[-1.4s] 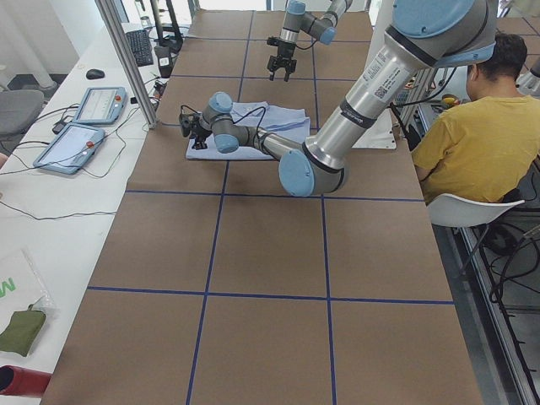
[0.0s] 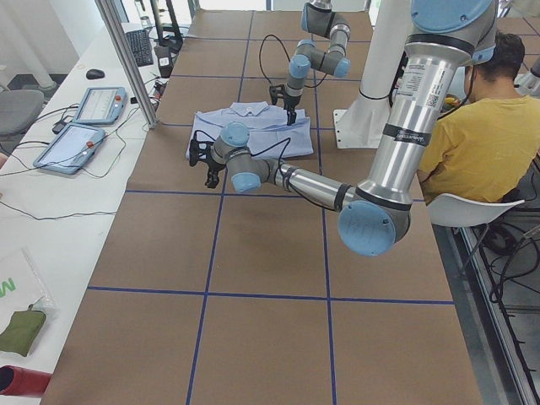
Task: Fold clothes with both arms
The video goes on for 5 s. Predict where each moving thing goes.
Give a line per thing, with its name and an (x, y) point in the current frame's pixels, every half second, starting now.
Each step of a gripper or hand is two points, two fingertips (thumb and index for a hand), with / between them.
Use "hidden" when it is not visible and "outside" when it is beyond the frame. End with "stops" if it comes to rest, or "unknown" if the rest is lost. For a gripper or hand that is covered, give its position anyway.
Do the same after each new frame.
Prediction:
robot's left gripper: (207, 184)/(208, 162) (208, 184)/(209, 163) (209, 185)/(209, 163) (209, 184)/(209, 162) (209, 181)/(209, 159) (209, 178)/(210, 156) (210, 172)/(210, 150) stops
robot's right gripper: (290, 125)/(286, 110) (295, 126)/(290, 111) (295, 127)/(290, 111) (294, 119)/(289, 104) (299, 103)/(294, 88) (298, 99)/(294, 84) (295, 103)/(299, 91) (292, 106)/(305, 102) (295, 108)/(308, 106) (295, 112)/(308, 110) (295, 114)/(305, 113)

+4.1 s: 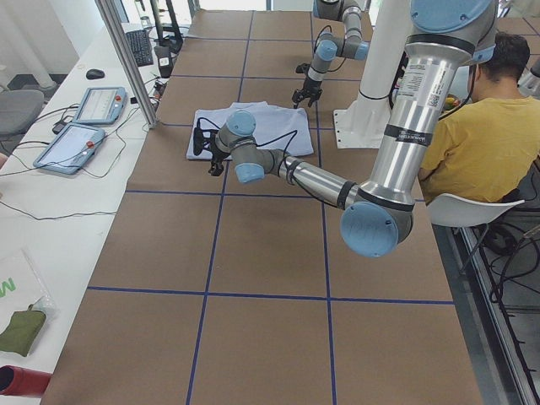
robot's left gripper: (210, 171)/(210, 149) (210, 171)/(210, 149) (210, 170)/(210, 148) (211, 170)/(210, 148) (223, 161)/(220, 139) (268, 151)/(260, 131) (298, 155)/(286, 140) (316, 152)/(304, 139) (322, 150)/(312, 139) stops

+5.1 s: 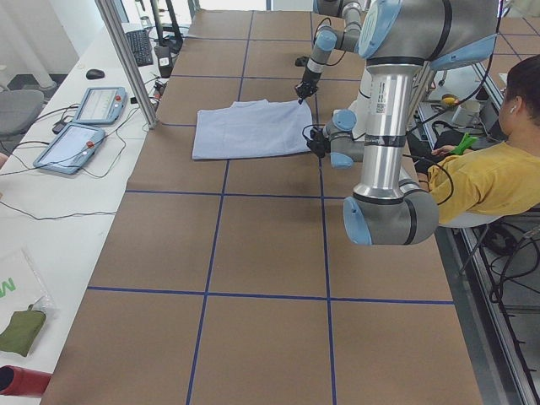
light blue shirt: (252, 130) (254, 129) (255, 128) (258, 127) (268, 123) (270, 123) (268, 123) (265, 124) (260, 125) (255, 125) (253, 125)
hand on the right: (442, 154)/(432, 152) outside outside outside (454, 138)/(451, 131) (454, 139)/(451, 131) (455, 139)/(451, 132) (455, 139)/(451, 132) (454, 137)/(451, 132) (454, 136)/(451, 130) outside
robot's left gripper: (319, 149)/(314, 143) (315, 145)/(315, 144) (315, 135)/(315, 134) (318, 121)/(318, 121) (322, 106)/(322, 106) (322, 105)/(322, 105) (301, 106)/(301, 106) (271, 110)/(271, 110) (250, 120)/(250, 120) (234, 132)/(233, 132) (226, 144)/(225, 141)
robot's right gripper: (300, 104)/(301, 104) (300, 104)/(301, 104) (300, 101)/(301, 101) (306, 88)/(306, 88) (311, 76)/(311, 76) (314, 73)/(315, 73) (291, 75)/(292, 75) (263, 80)/(263, 80) (243, 91)/(244, 91) (231, 100)/(232, 100) (221, 105)/(225, 104)

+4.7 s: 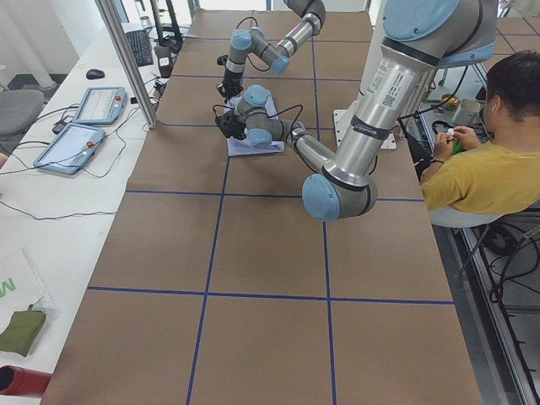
robot's left gripper: (229, 135)/(229, 135) (224, 149)/(219, 139) (218, 157)/(213, 137) (209, 183)/(214, 162) (191, 224)/(206, 204) (186, 257)/(203, 234) (184, 265)/(201, 240) (185, 262)/(202, 237) (190, 261)/(206, 236) (183, 253)/(199, 228) (186, 257)/(201, 232)
robot's right gripper: (227, 103)/(228, 103) (215, 101)/(223, 101) (204, 81)/(218, 77) (210, 51)/(218, 44) (226, 23)/(229, 16) (240, 13)/(240, 7) (247, 13)/(246, 7) (250, 14)/(249, 8) (251, 14)/(250, 8) (249, 8)/(249, 3) (258, 5)/outside

